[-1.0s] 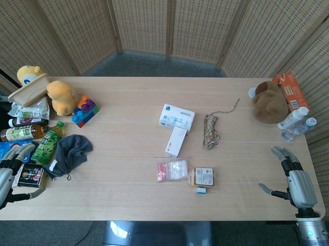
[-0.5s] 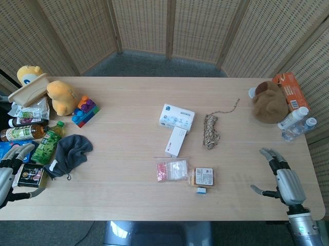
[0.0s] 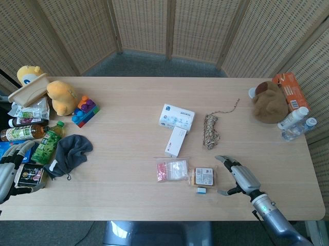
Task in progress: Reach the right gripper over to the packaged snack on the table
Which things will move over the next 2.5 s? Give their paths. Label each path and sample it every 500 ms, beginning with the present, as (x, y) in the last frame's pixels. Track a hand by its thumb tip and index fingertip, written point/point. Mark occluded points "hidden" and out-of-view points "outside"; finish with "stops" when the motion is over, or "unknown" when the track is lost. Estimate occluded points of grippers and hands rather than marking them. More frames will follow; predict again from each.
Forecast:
clear-wrapped snack with white label: (203, 177) (203, 177) (203, 177) (203, 177) (204, 172) (206, 166)
right robot hand: (217, 191)/(215, 157) (207, 190)/(205, 158) (204, 189)/(203, 157) (202, 187)/(199, 164) (202, 181)/(203, 164) (203, 175)/(205, 157)

